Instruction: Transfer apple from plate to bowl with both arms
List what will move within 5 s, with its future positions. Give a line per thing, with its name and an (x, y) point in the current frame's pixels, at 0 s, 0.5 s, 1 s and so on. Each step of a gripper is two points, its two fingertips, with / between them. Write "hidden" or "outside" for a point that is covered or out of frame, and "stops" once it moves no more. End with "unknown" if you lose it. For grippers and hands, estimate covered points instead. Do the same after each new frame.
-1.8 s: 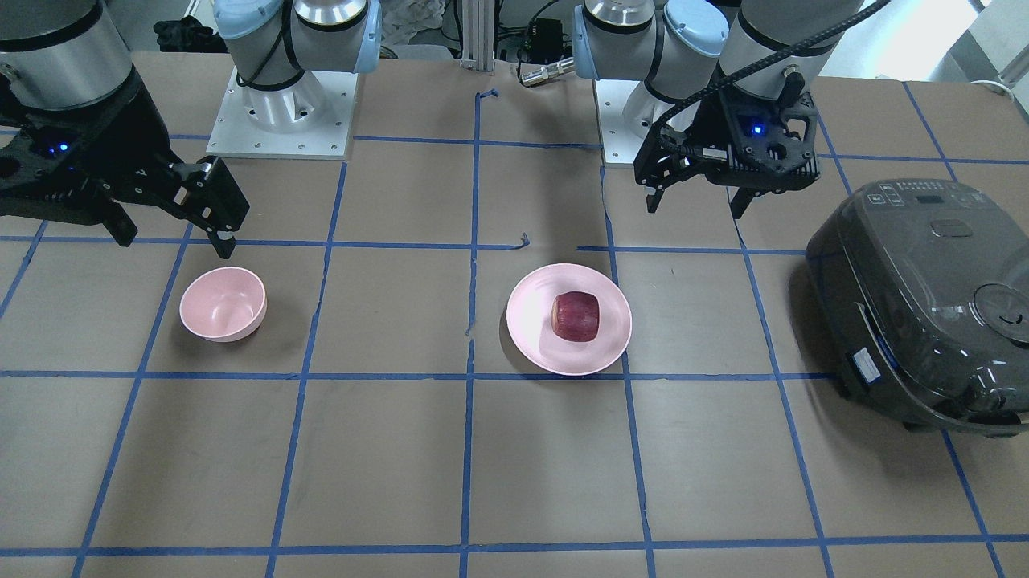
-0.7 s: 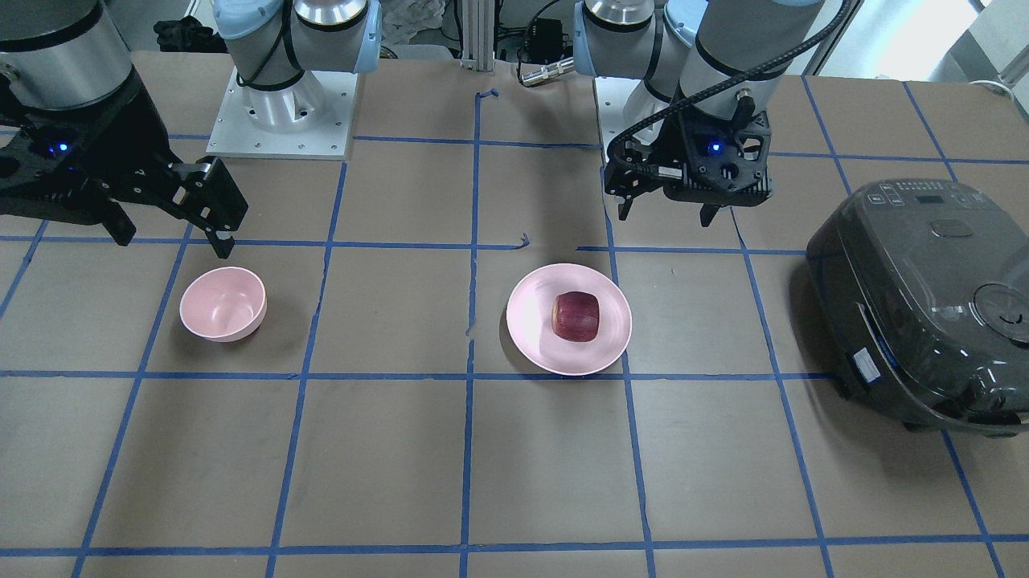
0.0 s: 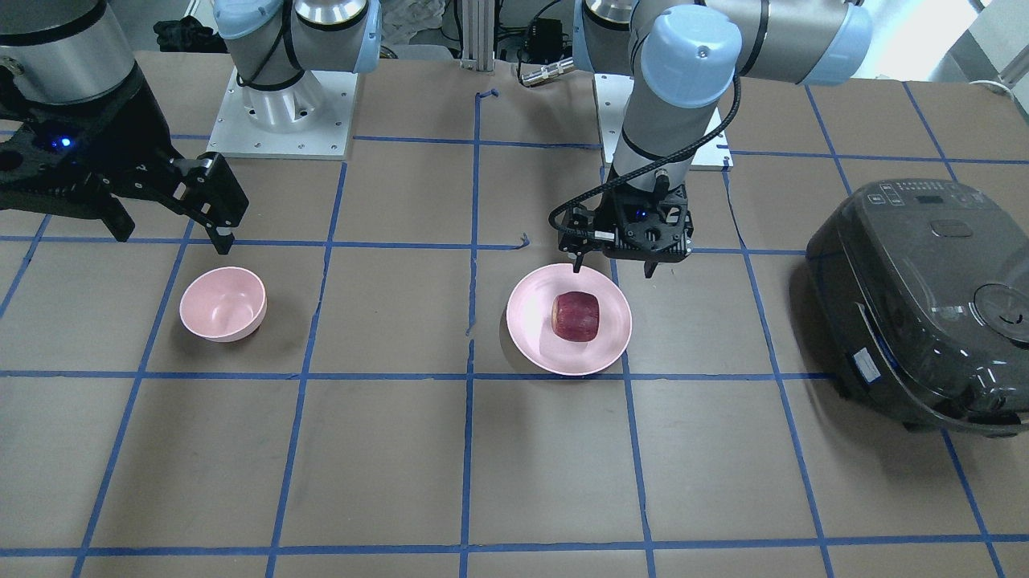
dark red apple: (576, 316) (576, 316) (576, 316) (576, 316) (576, 316) (576, 308) (578, 297) (579, 287) (575, 284) (570, 283) (565, 283)
small pink bowl: (222, 303) (222, 303) (222, 303) (222, 303) (222, 303) (239, 310) (260, 318) (281, 326) (312, 325) (346, 323) (381, 320)
robot's left gripper: (649, 268)/(583, 265) (621, 286)/(561, 282) (615, 303)/(558, 300) (609, 311)/(554, 310) (601, 314)/(558, 313) (602, 309)/(560, 308) (601, 286)/(556, 283) (605, 279)/(557, 275) (601, 277)/(554, 273) (600, 275)/(553, 271) (590, 276)/(543, 272)
robot's right gripper: (225, 247)/(132, 236) (242, 243)/(155, 231) (255, 242)/(174, 229) (193, 259)/(116, 249) (195, 279)/(139, 277) (219, 299)/(188, 298) (198, 305)/(194, 305) (221, 329)/(218, 329) (341, 324)/(338, 325) (356, 323)/(330, 326) (269, 287)/(191, 287)

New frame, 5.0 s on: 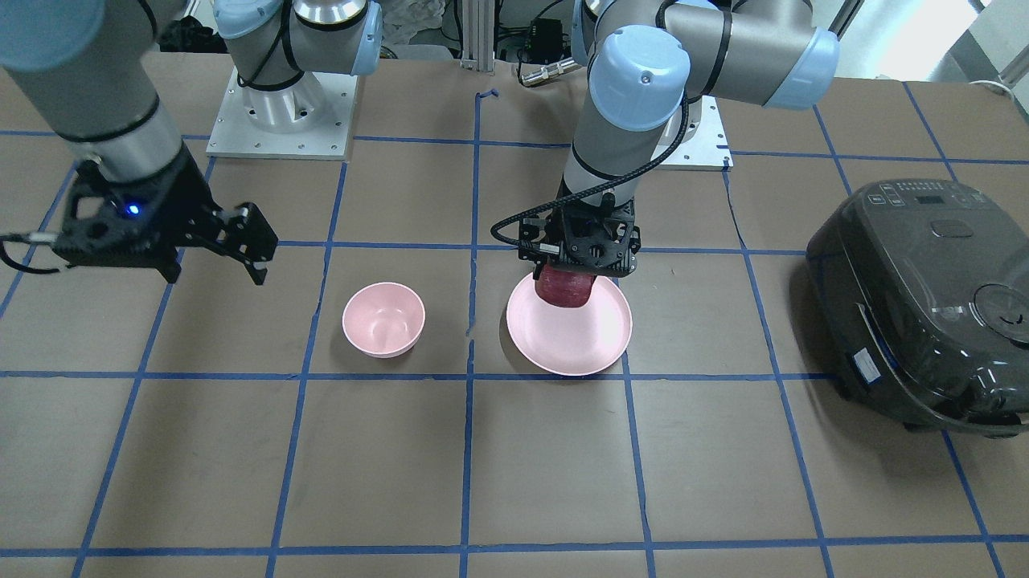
dark red apple: (564, 283) (498, 273) (440, 270) (408, 277) (398, 292) (388, 306) (382, 316) stops
robot's left gripper: (589, 276)/(542, 272) (529, 267)/(483, 268) (451, 264)/(407, 269) (412, 274)/(369, 282) (396, 301)/(353, 308) (403, 308)/(360, 313) (413, 310)/(362, 312) (438, 299)/(373, 296) (577, 252)/(503, 242) (677, 210)/(597, 204) (736, 199)/(654, 192)
robot's right gripper: (265, 282)/(186, 281) (225, 225)/(134, 222) (223, 222)/(131, 219) (224, 221)/(133, 218) (224, 222)/(133, 219) stops

